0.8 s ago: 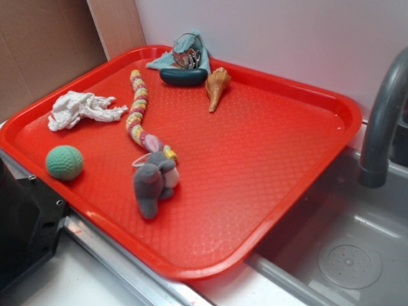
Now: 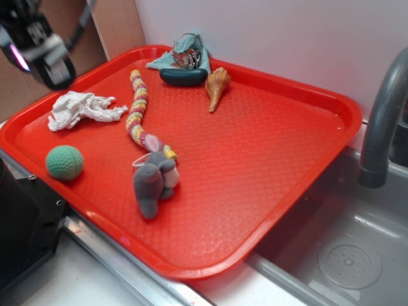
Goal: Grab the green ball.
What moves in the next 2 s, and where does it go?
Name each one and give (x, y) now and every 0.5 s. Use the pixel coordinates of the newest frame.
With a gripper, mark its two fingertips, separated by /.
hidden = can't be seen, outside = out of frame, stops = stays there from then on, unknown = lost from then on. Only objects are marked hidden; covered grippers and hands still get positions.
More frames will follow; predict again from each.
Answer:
robot's right gripper: (43, 71)/(66, 83) (76, 149)/(102, 172) (36, 119)/(64, 142) (29, 129)/(56, 150) (70, 156)/(90, 174)

